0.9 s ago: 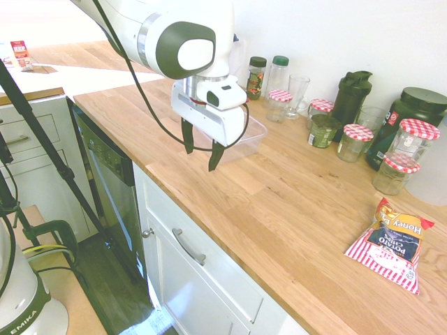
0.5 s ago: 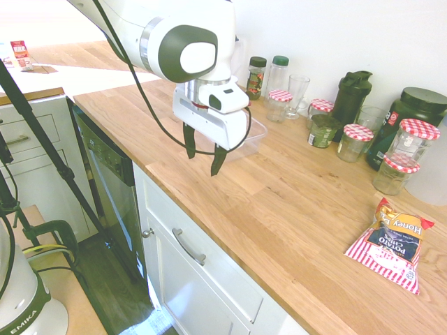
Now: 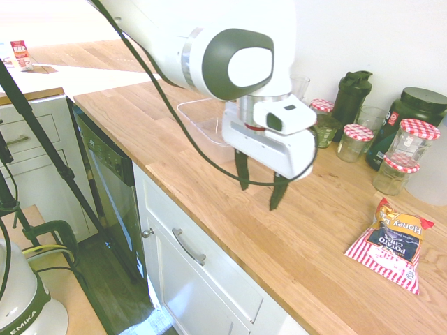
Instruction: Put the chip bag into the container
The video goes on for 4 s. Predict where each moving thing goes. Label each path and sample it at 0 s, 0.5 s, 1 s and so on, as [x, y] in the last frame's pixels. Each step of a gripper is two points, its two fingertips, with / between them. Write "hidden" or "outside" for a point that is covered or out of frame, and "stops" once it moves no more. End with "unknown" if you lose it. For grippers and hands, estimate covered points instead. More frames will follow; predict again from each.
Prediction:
potato chip bag: [392, 246] [392, 246] [392, 246] [392, 246] [389, 245] [389, 244] [373, 197] [309, 127] [249, 99]
gripper: [276, 207]/[250, 188] [374, 234]/[337, 214] [423, 239]/[378, 220] [408, 230]/[374, 216] [385, 223]/[368, 216] [379, 223]/[378, 223] [383, 189]/[383, 189] [314, 100]/[314, 100] [236, 70]/[236, 70]

